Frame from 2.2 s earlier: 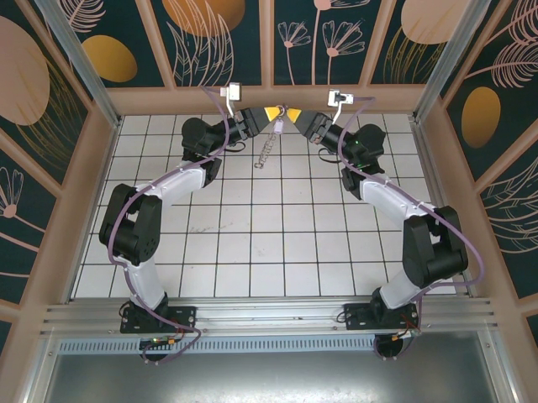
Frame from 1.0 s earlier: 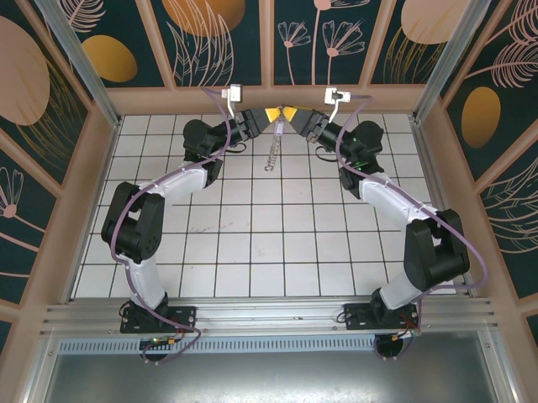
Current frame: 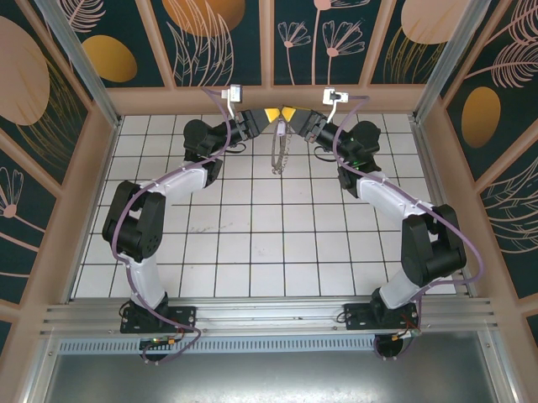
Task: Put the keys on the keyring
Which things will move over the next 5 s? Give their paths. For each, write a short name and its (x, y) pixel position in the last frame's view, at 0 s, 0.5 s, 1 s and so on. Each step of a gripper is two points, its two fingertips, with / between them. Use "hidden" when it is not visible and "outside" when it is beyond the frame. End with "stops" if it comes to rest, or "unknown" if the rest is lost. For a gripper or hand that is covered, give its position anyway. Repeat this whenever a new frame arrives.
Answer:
metal keyring plate with small rings: (281, 144) (278, 144) (276, 145) (276, 146) (283, 145) (288, 151) (286, 157) (286, 158) (287, 160) (283, 157) (284, 153)
key with purple tag: (282, 127) (281, 126) (280, 126) (280, 126) (286, 130) (288, 137) stops
robot's left gripper: (277, 112)/(277, 112) (278, 112)/(278, 112) (277, 111)/(277, 111) (277, 112)/(277, 112) (271, 112)/(273, 113) (273, 117)/(275, 119) (281, 125)/(282, 127) (284, 125)/(285, 126) stops
robot's right gripper: (284, 109)/(286, 109) (286, 110)/(287, 110) (282, 108)/(283, 108) (282, 109)/(282, 109) (296, 112)/(296, 112) (289, 121)/(289, 121) (288, 124)/(288, 124) (288, 124)/(288, 124) (288, 122)/(288, 122) (308, 118)/(313, 114) (299, 155)/(306, 149)

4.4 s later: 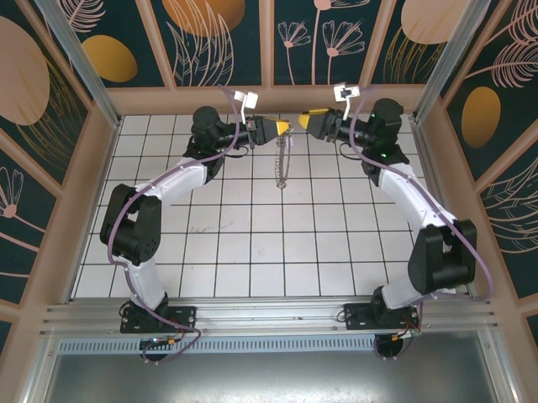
metal keyring plate with small rings: (282, 158) (284, 154) (285, 150) (285, 150) (286, 149) (288, 148) (287, 150) (285, 154) (287, 154) stops
key with purple tag: (290, 140) (290, 139) (289, 139) (290, 137) (289, 136) (291, 137) (294, 140) (295, 142) (297, 140) (298, 137) (299, 133)
robot's right gripper: (300, 117)/(303, 114) (304, 150)/(312, 146) (292, 151)/(300, 144) (284, 146)/(291, 139) (285, 143)/(287, 142) (287, 144)/(287, 144) (292, 149)/(292, 148) (293, 152)/(293, 151) (297, 149)/(297, 149) (297, 142)/(297, 142) (301, 141)/(301, 141)

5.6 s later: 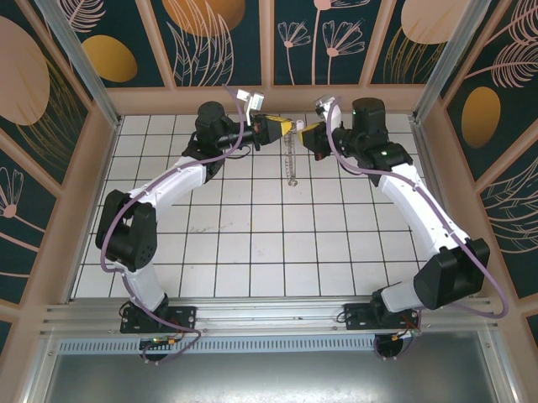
metal keyring plate with small rings: (290, 154) (288, 154) (288, 150) (288, 151) (288, 151) (289, 151) (289, 150) (290, 149) (289, 149) (289, 148) (285, 144)
key with purple tag: (300, 127) (301, 127) (299, 131) (299, 133) (299, 136) (298, 135) (297, 129) (296, 123) (296, 120) (296, 119) (289, 120)
robot's left gripper: (288, 124)/(288, 124) (288, 123)/(288, 123) (287, 123)/(287, 123) (287, 123)/(287, 123) (286, 124)/(287, 124) (286, 122)/(286, 122) (286, 121)/(286, 121) (286, 122)/(286, 122) (286, 122)/(286, 122) (275, 122)/(279, 125) (239, 118)/(248, 120)
robot's right gripper: (300, 133)/(300, 133) (301, 132)/(301, 132) (299, 138)/(300, 138) (298, 132)/(298, 132) (299, 145)/(299, 145) (297, 134)/(297, 134) (299, 133)/(299, 133) (304, 132)/(304, 132) (298, 127)/(298, 127) (299, 126)/(299, 126) (296, 130)/(296, 130)

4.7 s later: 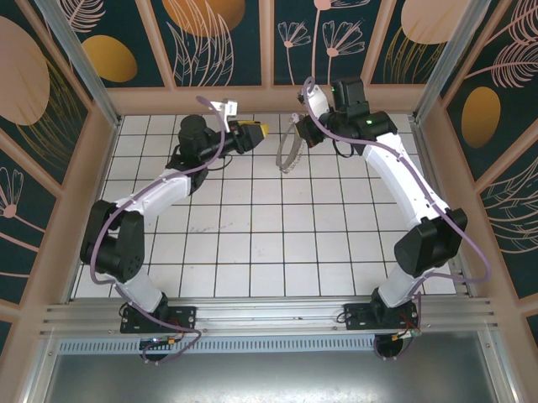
metal keyring plate with small rings: (291, 148) (280, 141) (264, 156) (251, 176) (246, 191) (245, 196) stops
key with purple tag: (295, 119) (285, 120) (275, 150) (265, 187) (259, 211) (251, 223) (247, 227) stops
robot's left gripper: (259, 124)/(266, 126) (231, 113)/(242, 115) (226, 114)/(238, 114) (226, 118)/(238, 118) (227, 118)/(238, 118) (226, 119)/(237, 118) (226, 116)/(237, 116) (221, 114)/(238, 113) (184, 142)/(209, 140) (148, 182)/(181, 178) (140, 190)/(171, 184)
robot's right gripper: (298, 126)/(298, 126) (290, 129)/(290, 128) (274, 146)/(275, 146) (262, 192)/(262, 192) (259, 214)/(259, 214) (252, 231)/(253, 231) (241, 244)/(250, 239) (274, 226)/(291, 221) (352, 164)/(375, 171) (381, 176)/(409, 188) (380, 180)/(408, 190)

